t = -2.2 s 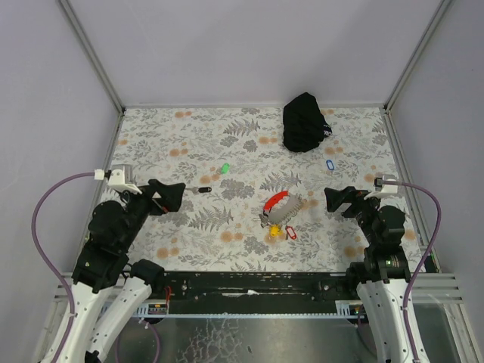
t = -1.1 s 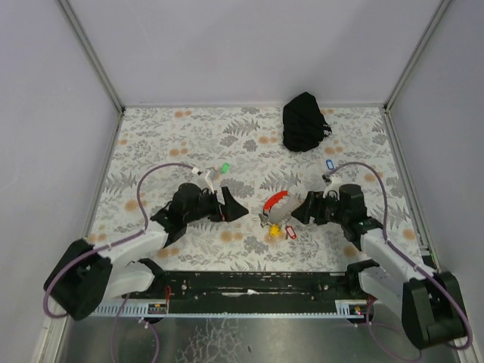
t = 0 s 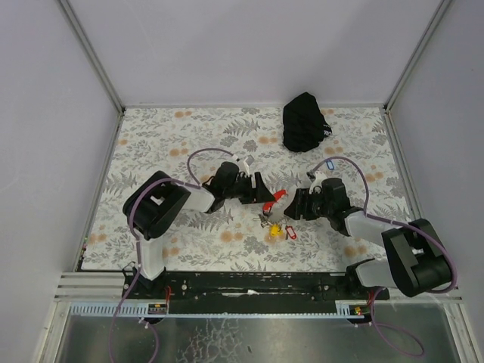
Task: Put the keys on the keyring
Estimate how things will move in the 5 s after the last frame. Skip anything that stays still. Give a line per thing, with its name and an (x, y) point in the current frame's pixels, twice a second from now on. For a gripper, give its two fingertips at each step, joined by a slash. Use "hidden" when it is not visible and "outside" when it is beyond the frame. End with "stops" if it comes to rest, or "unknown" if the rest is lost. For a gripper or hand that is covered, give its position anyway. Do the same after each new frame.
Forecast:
large keyring with red handle and tags: (280, 210) (275, 210) (274, 210) (275, 207) (269, 195) (259, 177) (254, 181) (255, 187) (258, 190) stops
robot's left gripper: (263, 200)/(274, 198) (266, 202)/(274, 200) (265, 205)/(269, 203) (268, 205)/(270, 204) (264, 194)/(264, 194) (252, 177)/(252, 178) (246, 178)/(247, 179) (249, 186)/(250, 187) (252, 190)/(253, 191) stops
robot's right gripper: (285, 212)/(296, 211) (278, 209)/(288, 207) (277, 210)/(287, 208) (277, 210)/(287, 208) (283, 202)/(296, 194) (279, 197)/(290, 185) (261, 207)/(267, 197) (261, 206)/(264, 201) (259, 207)/(262, 202) (261, 202)/(264, 197) (265, 197)/(269, 192)

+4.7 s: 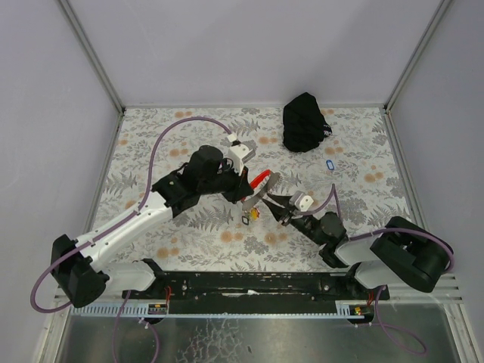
robot's right gripper: (263, 199)/(267, 194) (263, 201)/(266, 196) (261, 203)/(265, 198) (263, 204)/(264, 201) (260, 204)/(261, 201) (260, 203)/(263, 199) (261, 205)/(264, 200) stops

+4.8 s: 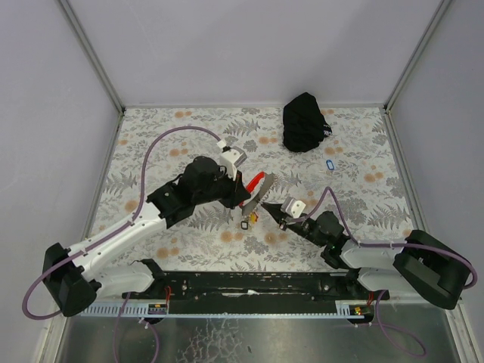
large keyring with red handle and tags: (256, 194) (256, 194) (256, 193) (256, 193) (256, 194) (256, 195) (257, 195) (257, 195) (257, 196) (252, 200) (253, 211)
robot's left gripper: (251, 196)/(252, 196) (250, 196)/(250, 197) (250, 197)/(251, 198) (250, 195)/(250, 196) (250, 195)/(251, 196) (252, 197)/(252, 198) (251, 198)/(251, 198) (251, 198)/(252, 199) (251, 197)/(252, 198) (246, 202)/(248, 203) (228, 211)/(238, 213)
robot's right gripper: (262, 203)/(262, 203) (261, 204)/(263, 202) (261, 206)/(263, 202) (259, 210)/(262, 206) (257, 212)/(259, 208) (256, 209)/(258, 206) (258, 209)/(260, 205) (257, 210)/(259, 208) (259, 208)/(259, 208) (261, 211)/(261, 211) (256, 209)/(256, 209)

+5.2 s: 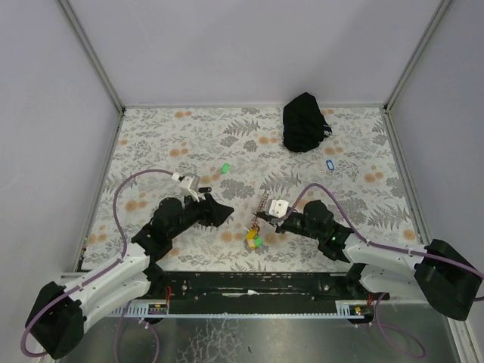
large keyring with red handle and tags: (258, 217) (256, 222) (254, 224) (253, 225) (254, 225) (254, 225) (253, 225) (253, 225) (251, 224) stops
robot's left gripper: (222, 206)/(235, 210) (233, 206)/(244, 218) (228, 200)/(243, 214) (239, 205)/(247, 219) (247, 212)/(251, 224) (254, 218)/(255, 224) (255, 222)/(255, 225) (256, 224)/(256, 224) (254, 221)/(254, 221) stops
robot's right gripper: (256, 213)/(256, 213) (253, 219)/(253, 219) (256, 220)/(256, 220) (254, 222)/(254, 222) (254, 222)/(254, 222) (254, 223)/(254, 223) (255, 224)/(255, 224) (255, 223)/(255, 223) (255, 221)/(255, 219) (258, 213)/(263, 202) (269, 198)/(287, 184)

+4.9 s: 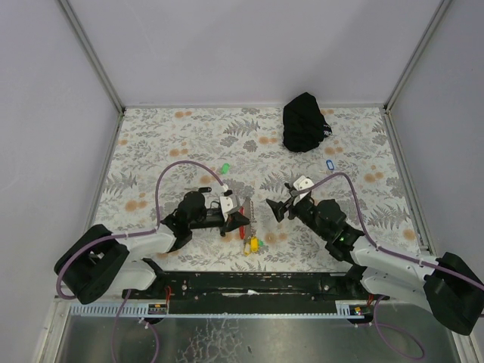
key with blue tag: (330, 165) (330, 165) hidden (330, 165) (330, 166) (323, 170) (302, 182) (284, 196) hidden hidden hidden
robot's right gripper: (267, 199)/(284, 184) (289, 179)/(308, 173) (327, 169)/(340, 171) (332, 169)/(337, 170) (333, 169)/(334, 169) (331, 171)/(331, 171) (304, 180)/(304, 180) (276, 199)/(276, 199) (267, 210)/(267, 210) (262, 224)/(262, 224) (259, 229)/(259, 229)

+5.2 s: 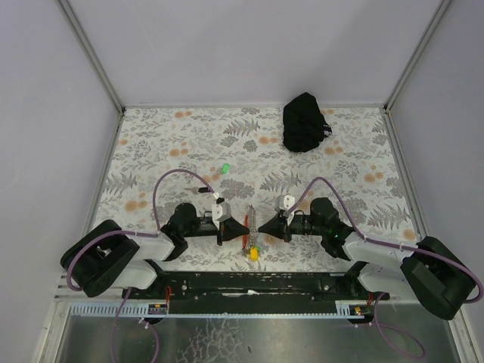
large keyring with red handle and tags: (250, 231) (252, 230) (252, 229) (254, 226) stops
robot's left gripper: (251, 231)/(251, 232) (252, 231)/(252, 231) (253, 230)/(253, 231) (255, 227)/(255, 228) (255, 225)/(255, 226) (255, 221)/(255, 222) (254, 222)/(254, 222) stops
robot's right gripper: (258, 229)/(258, 229) (258, 228)/(258, 228) (258, 227)/(258, 227) (258, 225)/(258, 225) (264, 218)/(264, 218) (264, 212)/(264, 212) (261, 222)/(261, 222) stops

